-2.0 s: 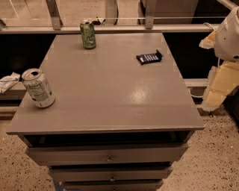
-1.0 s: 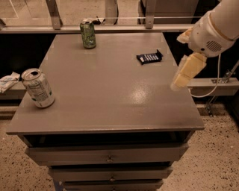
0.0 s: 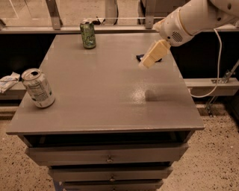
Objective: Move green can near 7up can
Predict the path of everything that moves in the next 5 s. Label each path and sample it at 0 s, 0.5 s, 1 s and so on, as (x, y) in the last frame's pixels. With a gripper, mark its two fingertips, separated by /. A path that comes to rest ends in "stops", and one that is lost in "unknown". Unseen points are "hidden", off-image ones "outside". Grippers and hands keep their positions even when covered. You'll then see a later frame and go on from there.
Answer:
green soda can: (88, 34) (88, 34) (88, 34) (88, 34) (88, 34) (88, 34) (88, 34) (88, 34) (87, 35) (89, 34) (93, 34)
robot gripper with yellow fingers: (142, 66)/(154, 26) (132, 60)/(147, 23) (117, 53)/(136, 21) (105, 46)/(121, 20) (96, 43)/(110, 20) (91, 39)/(104, 21) (83, 40)/(96, 21) (79, 40)/(91, 22) (78, 38)/(84, 26) (81, 37)/(86, 26) (86, 36)/(91, 25)

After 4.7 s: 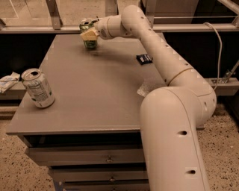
green soda can: (89, 34) (96, 33) (102, 32) (94, 38) (88, 42) (89, 46) (83, 58) (73, 70) (62, 78) (55, 83) (54, 82)
silver 7up can: (39, 88) (39, 88) (39, 88) (39, 88) (39, 88) (39, 88) (39, 88) (38, 89) (35, 89) (32, 90) (31, 90)
robot gripper with yellow fingers: (81, 36)/(86, 26) (88, 36)/(93, 25) (95, 35)/(100, 23) (86, 41)/(92, 28) (80, 44)/(86, 31) (82, 48)/(87, 35) (75, 61)/(80, 46) (66, 74)/(70, 58) (56, 83)/(59, 65) (49, 88)/(52, 70) (48, 88)/(50, 68)

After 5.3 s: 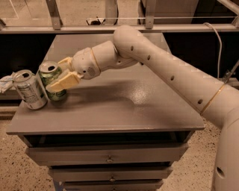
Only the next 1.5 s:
robot gripper with yellow fingers: (47, 88)/(50, 67) (53, 94)/(53, 59) (66, 90)/(65, 48) (75, 82)/(75, 41)

